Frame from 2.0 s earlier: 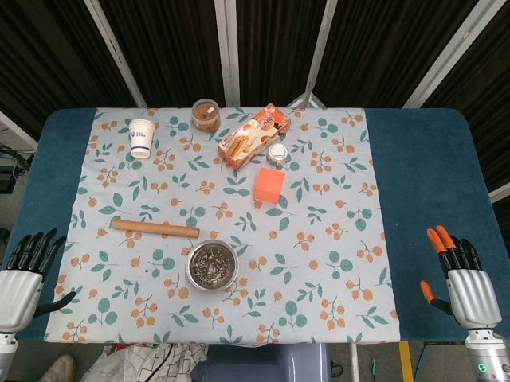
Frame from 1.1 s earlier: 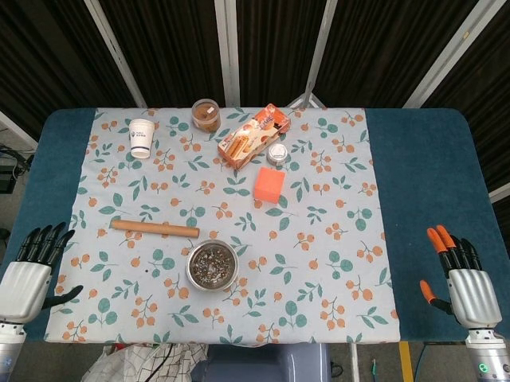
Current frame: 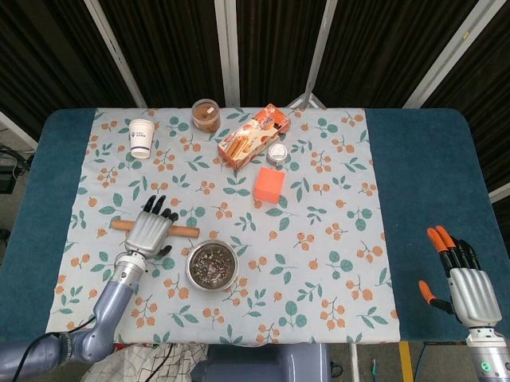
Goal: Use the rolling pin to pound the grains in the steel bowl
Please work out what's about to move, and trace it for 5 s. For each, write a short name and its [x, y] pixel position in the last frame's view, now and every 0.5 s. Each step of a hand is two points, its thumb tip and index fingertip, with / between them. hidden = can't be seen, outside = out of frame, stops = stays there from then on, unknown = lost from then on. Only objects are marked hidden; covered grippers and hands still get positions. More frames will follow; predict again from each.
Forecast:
wooden rolling pin: [155, 228] [155, 228] [155, 229] [157, 231] [161, 233] [175, 233] [199, 245] [213, 251] [219, 250] [220, 250] [219, 254]
left robot hand: [170, 247]/[176, 216] [179, 242]/[183, 216] [186, 239]/[189, 218] [190, 239]/[194, 220] [196, 236]/[198, 217] [208, 235]/[209, 218] [223, 247]/[225, 231] [227, 252]/[230, 236] [227, 251]/[231, 236] [227, 253]/[231, 237] [225, 257]/[229, 241]

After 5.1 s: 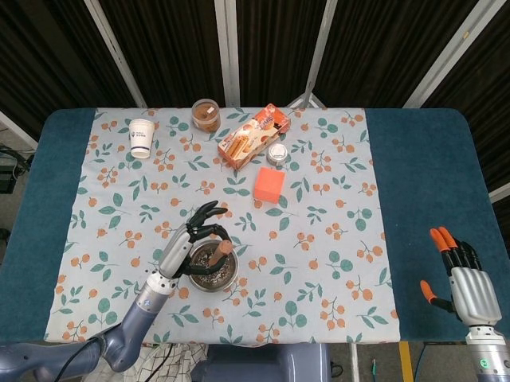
wooden rolling pin: [219, 255] [215, 259] [211, 259] [217, 257] [214, 257] [209, 255] [214, 254] [215, 255] [217, 256] [215, 256] [201, 243]
left robot hand: [225, 258]/[229, 242] [222, 263]/[225, 246] [218, 263]/[222, 246] [224, 261]/[228, 244] [224, 259]/[227, 243] [220, 257]/[224, 241] [223, 258]/[227, 242] [225, 258]/[229, 242] [224, 260]/[229, 244] [225, 260]/[229, 244] [220, 247]/[223, 232]

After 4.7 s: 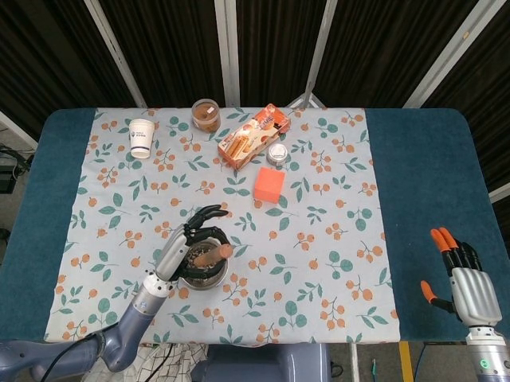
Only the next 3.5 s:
wooden rolling pin: [213, 256] [194, 234] [158, 216] [147, 217] [147, 222] [147, 219] stops
left robot hand: [224, 260]/[228, 244] [217, 239]/[219, 224] [189, 220]/[191, 205] [180, 220]/[182, 206] [179, 226]/[181, 213] [174, 227]/[178, 206] [158, 238]/[163, 198] [141, 254]/[142, 199]

